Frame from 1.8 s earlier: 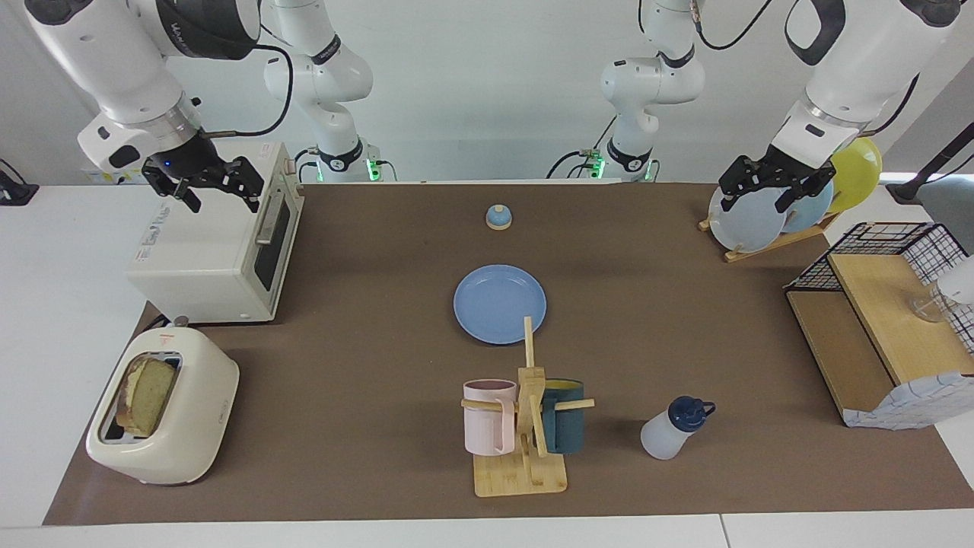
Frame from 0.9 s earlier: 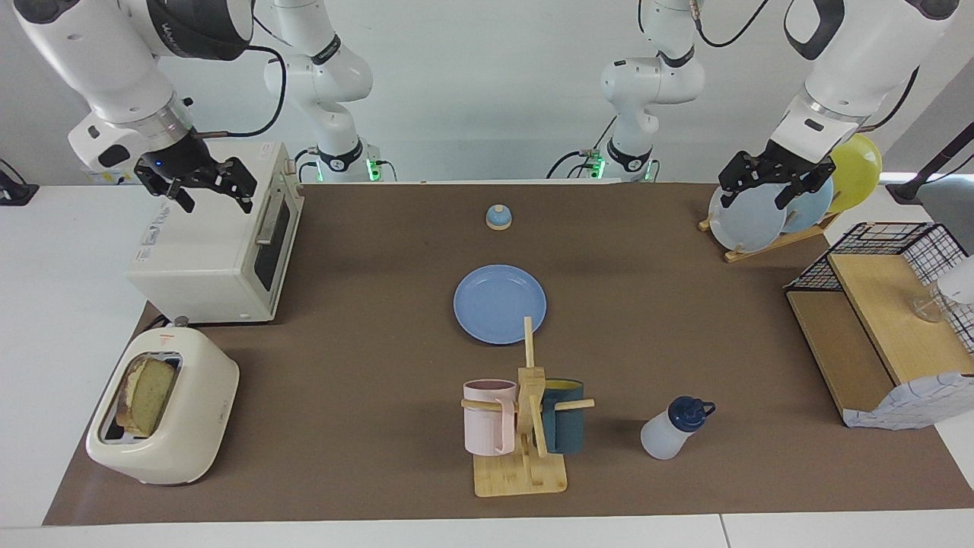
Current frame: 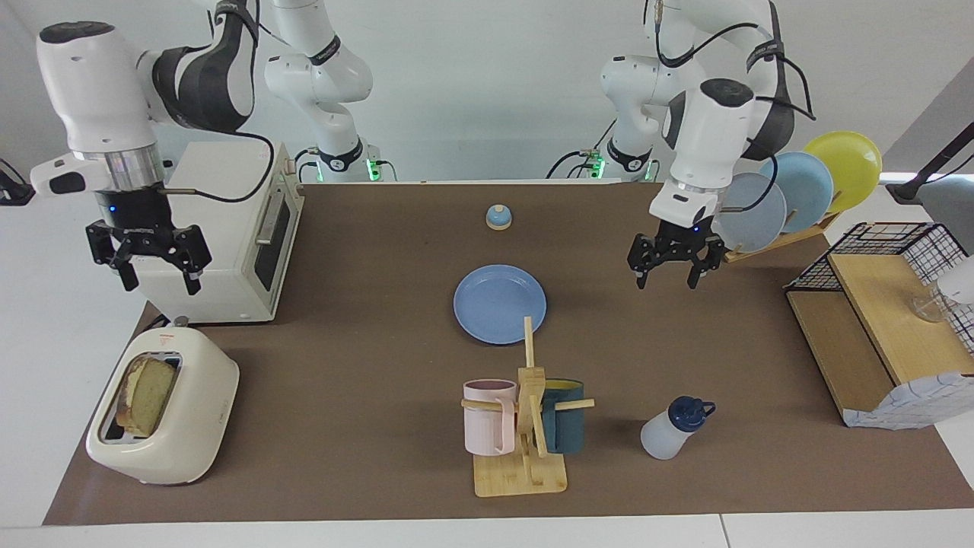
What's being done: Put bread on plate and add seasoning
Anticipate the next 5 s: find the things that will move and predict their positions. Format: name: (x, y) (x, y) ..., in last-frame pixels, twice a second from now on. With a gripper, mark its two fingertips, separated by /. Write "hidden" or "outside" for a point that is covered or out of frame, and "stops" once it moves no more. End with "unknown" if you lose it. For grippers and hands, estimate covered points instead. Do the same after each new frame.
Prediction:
slice of bread: (146, 399) (146, 399) (146, 399) (146, 398) (151, 362) (214, 339) (324, 285) (409, 278) (488, 275) (509, 287) (513, 294)
seasoning bottle with blue cap: (674, 428) (674, 428) (674, 428) (674, 428) (674, 428) (674, 428) (675, 429) (682, 433) (696, 435) (710, 401) (692, 356)
robot's left gripper: (642, 299)/(689, 297) (623, 357)/(669, 353) (636, 401)/(681, 395) (645, 421)/(690, 414) (645, 424)/(690, 416) (646, 425)/(691, 417) (647, 427)/(689, 419) (670, 438)/(693, 434) (684, 437)/(702, 433) (706, 403)/(729, 401) (674, 342)/(696, 344)
robot's right gripper: (136, 295)/(194, 298) (125, 360)/(187, 360) (117, 374)/(164, 375) (144, 374)/(150, 374) (132, 337)/(137, 336) (186, 317)/(191, 316) (324, 259)/(329, 258) (422, 241)/(425, 240) (482, 255)/(486, 254) (504, 272)/(507, 272) (509, 277)/(512, 276)

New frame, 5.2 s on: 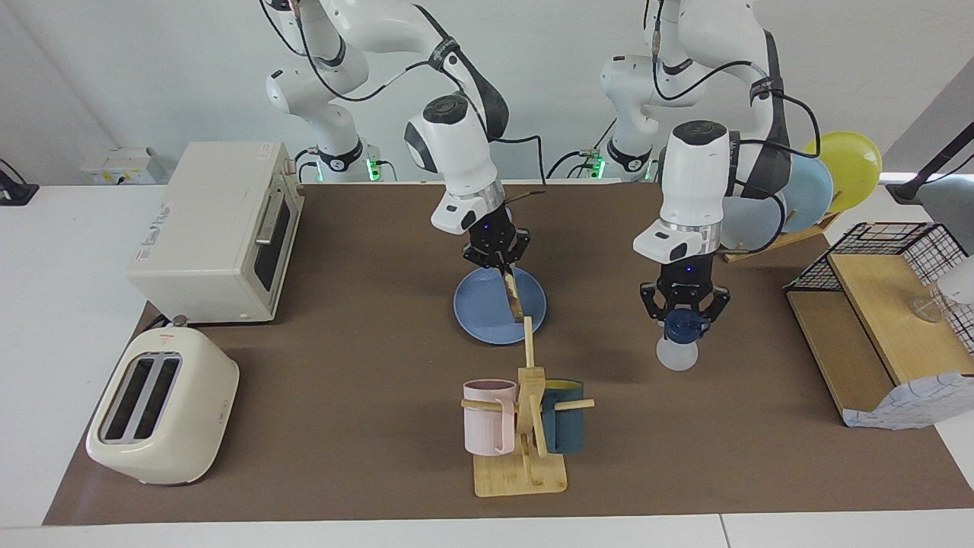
slice of bread: (513, 295) (499, 297) (495, 302) stops
seasoning bottle with blue cap: (680, 339) (692, 265) (672, 226) (654, 206) (639, 199) stops
robot's left gripper: (664, 325)/(686, 328) (687, 260)/(707, 269) (677, 217)/(690, 231) (652, 197)/(661, 212) (639, 193)/(647, 208) stops
robot's right gripper: (502, 280)/(505, 280) (477, 287)/(481, 286) (466, 287)/(492, 282) (457, 282)/(499, 272) (497, 244)/(536, 232) (546, 175)/(574, 164) (587, 154)/(616, 141) (599, 164)/(622, 153) (604, 166)/(623, 158) (610, 166)/(618, 162) (612, 165)/(616, 163)

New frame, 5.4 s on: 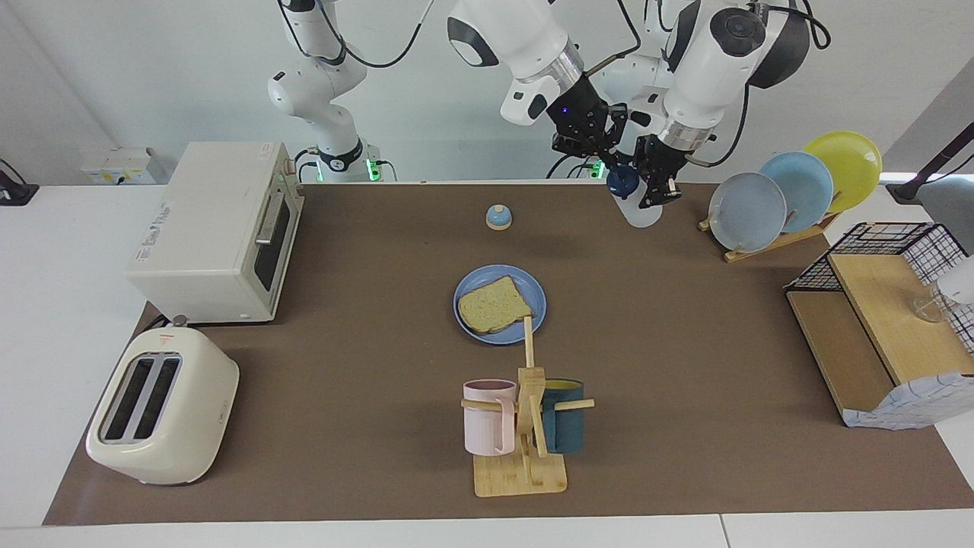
seasoning bottle with blue cap: (633, 196) (633, 196) (633, 196) (647, 215) (657, 260) (669, 316) (666, 356) (659, 379) (657, 387) stops
robot's left gripper: (638, 191)/(645, 206) (638, 191)/(645, 206) (639, 191)/(646, 207) (652, 207)/(664, 221) (653, 253)/(672, 263) (660, 323)/(681, 328) (655, 365)/(676, 367) (650, 380)/(670, 382) (648, 386)/(667, 388) (649, 388)/(667, 390) (638, 382)/(681, 387)
robot's right gripper: (612, 166)/(614, 165) (608, 170)/(611, 169) (531, 201)/(571, 192) (327, 197)/(382, 193) (259, 198)/(312, 197) (229, 206)/(285, 206) (226, 208)/(282, 208) (222, 212)/(276, 213) (219, 212)/(273, 214) (211, 211)/(265, 213) (210, 209)/(265, 211)

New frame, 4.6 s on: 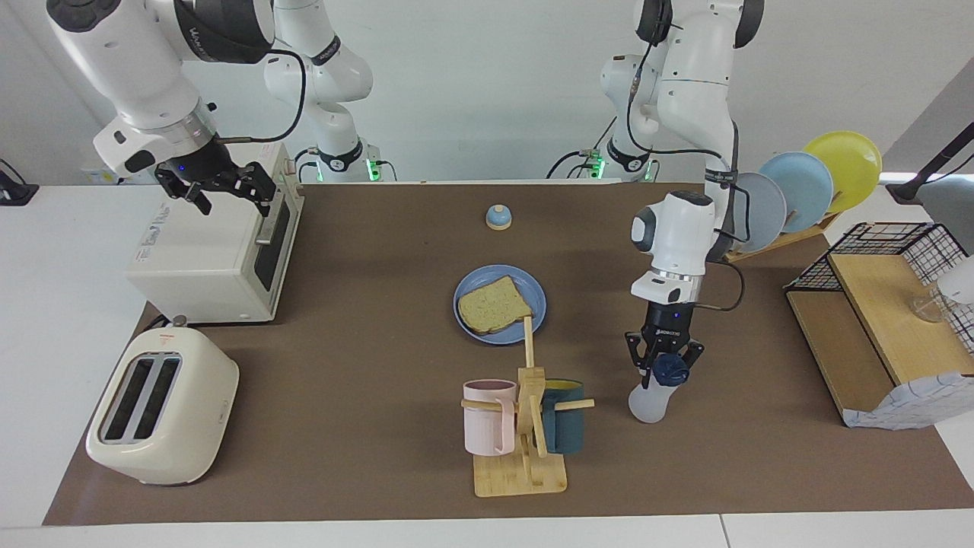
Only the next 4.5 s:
robot's left gripper: (648, 388)/(668, 390) (638, 382)/(681, 387) (633, 358)/(679, 365) (610, 271)/(655, 283) (612, 211)/(660, 221) (715, 160)/(769, 171) (744, 136)/(799, 147) (749, 141)/(807, 146) (733, 190)/(786, 194) (726, 203)/(777, 204)

